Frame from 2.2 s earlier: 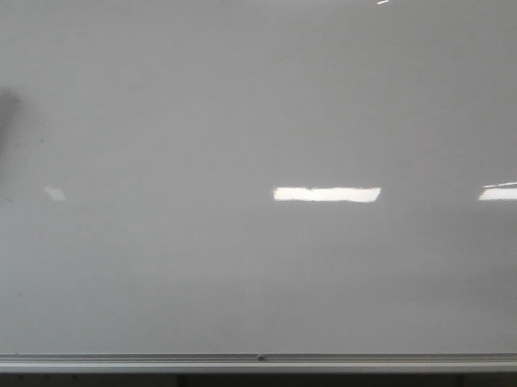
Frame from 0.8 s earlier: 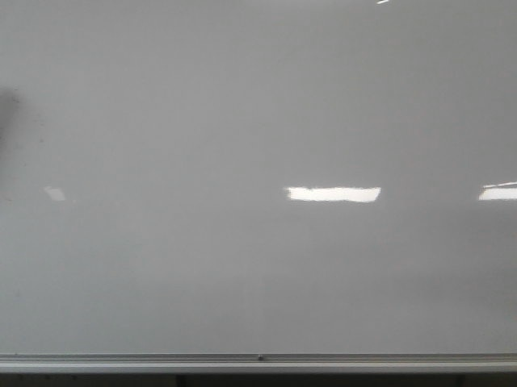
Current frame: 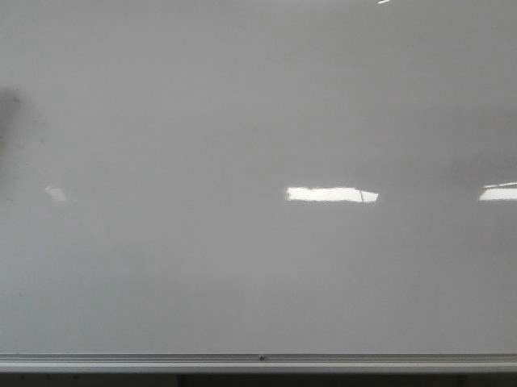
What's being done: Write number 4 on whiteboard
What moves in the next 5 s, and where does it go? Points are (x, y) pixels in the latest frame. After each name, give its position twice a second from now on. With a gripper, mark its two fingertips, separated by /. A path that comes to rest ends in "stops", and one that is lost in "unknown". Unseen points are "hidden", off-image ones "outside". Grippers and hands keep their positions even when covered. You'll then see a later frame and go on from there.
taped black whiteboard marker: hidden hidden hidden hidden hidden hidden hidden (32, 132) (141, 152) (168, 165) (171, 167)
robot's left gripper: outside outside outside outside outside outside outside (17, 165)/(24, 169) (121, 192)/(117, 198) (133, 204)/(128, 211) (133, 204)/(128, 211)
robot's right gripper: outside outside outside outside outside outside outside outside outside outside (321, 13)/(334, 49)

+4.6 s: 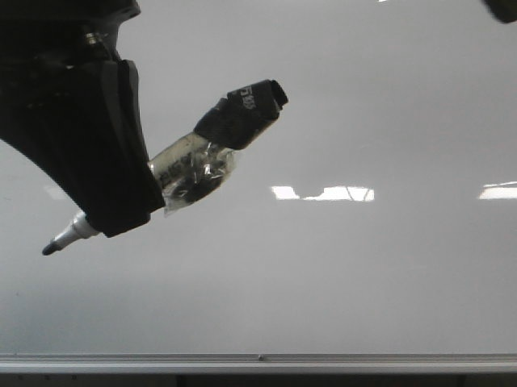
taped black whiteboard marker: (171, 167) (171, 167) (180, 165) (265, 153) (350, 141) (423, 110) (432, 9) (428, 34) (411, 73) (457, 93) (474, 30)
robot's left gripper: (133, 204)/(128, 211) (134, 204)/(128, 211) (143, 201)/(137, 208) (152, 195)/(144, 204) (177, 170)/(165, 199) (166, 187)/(166, 187) (167, 187)/(167, 187) stops
robot's right gripper: outside/(500, 5) (270, 54)/(289, 83) (226, 122)/(244, 133) (235, 129)/(243, 135) (365, 165)/(372, 164) (451, 85)/(463, 87) outside (451, 1)/(465, 6) (411, 67)/(424, 71) (502, 58)/(515, 61) outside

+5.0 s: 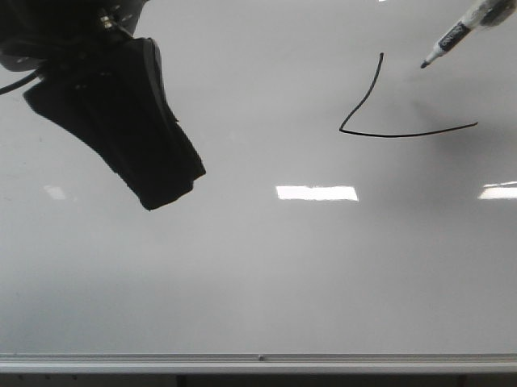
taped black whiteboard marker: (471, 23) (456, 33) (456, 127) (416, 138) (321, 109) (258, 87) (254, 81) (202, 80) (5, 50) hidden hidden
robot's left gripper: (169, 185)/(169, 185) (169, 185)/(169, 185) (169, 185)/(169, 185) (178, 177)/(175, 184) (240, 117)/(251, 138) (244, 118)/(250, 131) (246, 124)/(248, 127) (180, 127)/(184, 130) outside outside outside
robot's right gripper: outside (474, 2)/(489, 6) (462, 74)/(476, 78) (455, 108)/(468, 111) (297, 54)/(308, 63) (298, 15)/(308, 27) (297, 12)/(308, 26) outside outside stops

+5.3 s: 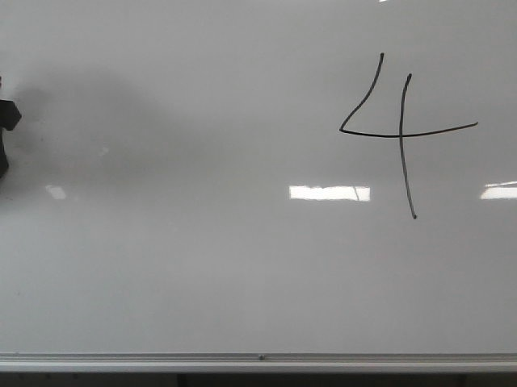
robot's left gripper: outside/(1, 170) outside outside outside stops

